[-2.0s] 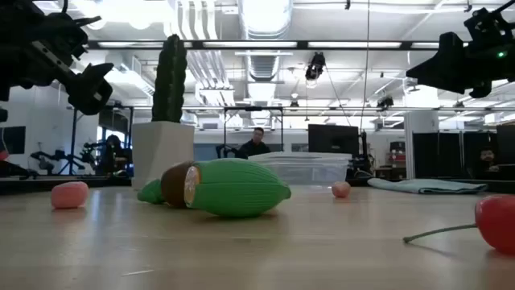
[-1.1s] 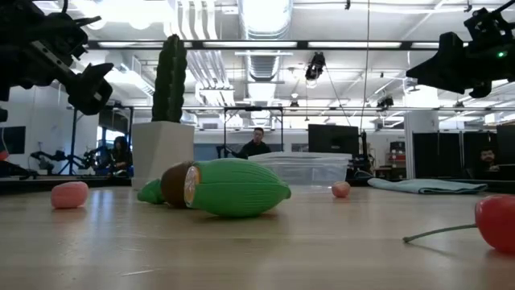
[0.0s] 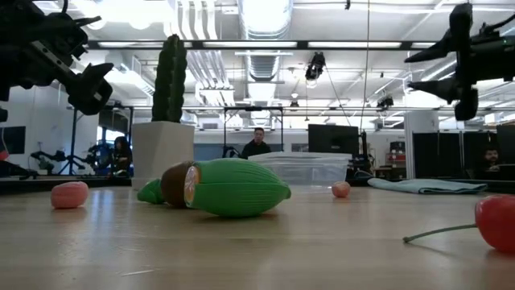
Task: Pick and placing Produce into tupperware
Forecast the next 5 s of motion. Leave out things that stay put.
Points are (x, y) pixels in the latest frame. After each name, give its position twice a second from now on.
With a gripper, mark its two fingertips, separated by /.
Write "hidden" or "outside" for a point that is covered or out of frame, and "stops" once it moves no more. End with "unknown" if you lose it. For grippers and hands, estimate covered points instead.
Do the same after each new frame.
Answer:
robot's right gripper: (404, 62)/(407, 84) (413, 71)/(418, 93) (393, 19)/(392, 47) (498, 85)/(498, 94) outside outside outside outside outside outside outside

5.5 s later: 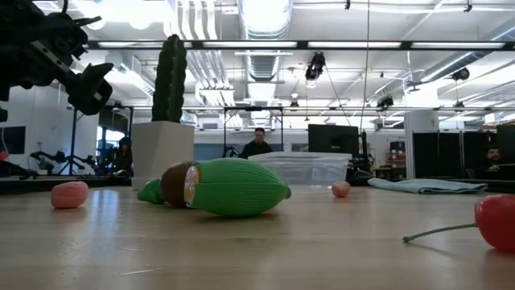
purple grape: hidden hidden hidden (382, 79) (321, 128) (324, 170) (328, 182) stops
robot's right gripper: outside outside outside (353, 86)/(356, 92) (304, 130)/(309, 133) (313, 155)/(319, 156) (314, 134)/(321, 137) (358, 149)/(355, 152) (359, 177)/(352, 176) (347, 190)/(340, 186) (340, 188)/(335, 185)

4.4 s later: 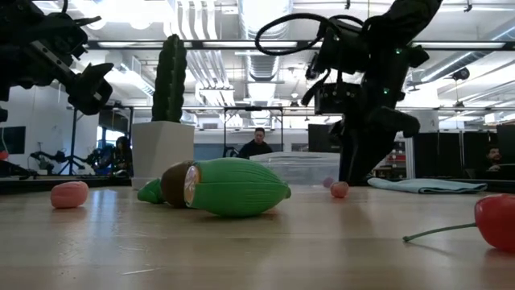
small pink berry: (340, 189) (343, 190) (344, 189) (343, 189) (337, 176) (309, 124) (317, 160) (308, 179) (295, 181) hidden hidden
robot's right gripper: (348, 187)/(341, 184) (338, 187)/(333, 184) (343, 191)/(339, 188) (342, 191)/(339, 188) (332, 176)/(331, 175) (305, 124)/(308, 125) (320, 155)/(322, 155) (318, 154)/(321, 155) (342, 99)/(339, 105) (426, 58)/(416, 77) outside

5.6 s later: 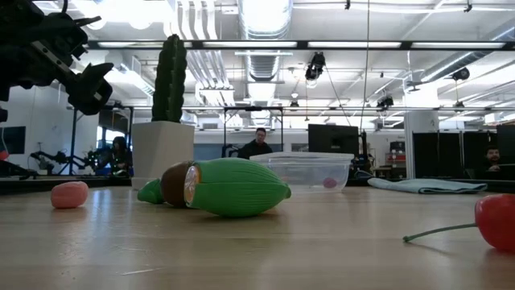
large round red fruit: hidden hidden hidden hidden hidden hidden hidden (354, 86) (315, 116) (305, 150) (297, 176)
robot's right gripper: outside outside outside outside outside outside outside/(492, 121) (339, 84)/(357, 89) (305, 125)/(321, 128) (293, 156)/(305, 154) (297, 141)/(309, 140)

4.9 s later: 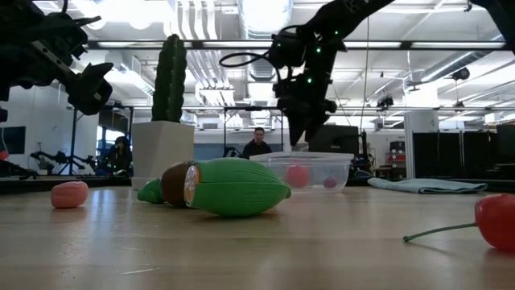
red cherry with stem: (501, 223) (501, 223) (501, 223) (501, 223) (496, 222) (488, 220) (479, 218) (455, 199) (374, 118) (326, 88) (327, 135)
robot's right gripper: (292, 145)/(306, 142) (327, 113)/(328, 119) (421, 101)/(406, 120) outside/(504, 148) outside/(508, 208) (513, 240)/(466, 222) (487, 231)/(458, 220) (480, 229)/(462, 221) (386, 131)/(383, 138) (305, 88)/(313, 91) (310, 151)/(320, 152)

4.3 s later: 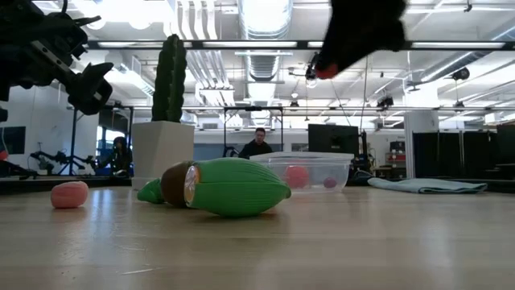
purple grape: (329, 183) (324, 183) (320, 182) stops
red cherry with stem: (326, 68) (327, 116) (328, 164) (327, 183) stops
robot's right gripper: (318, 74)/(325, 79) (307, 131)/(315, 133) (300, 147)/(311, 150) (294, 129)/(298, 135) (272, 163)/(280, 167) (251, 173)/(265, 172) (256, 181)/(268, 177) (261, 192)/(270, 185) (263, 193)/(268, 188) (261, 181)/(265, 179) (293, 105)/(300, 105)

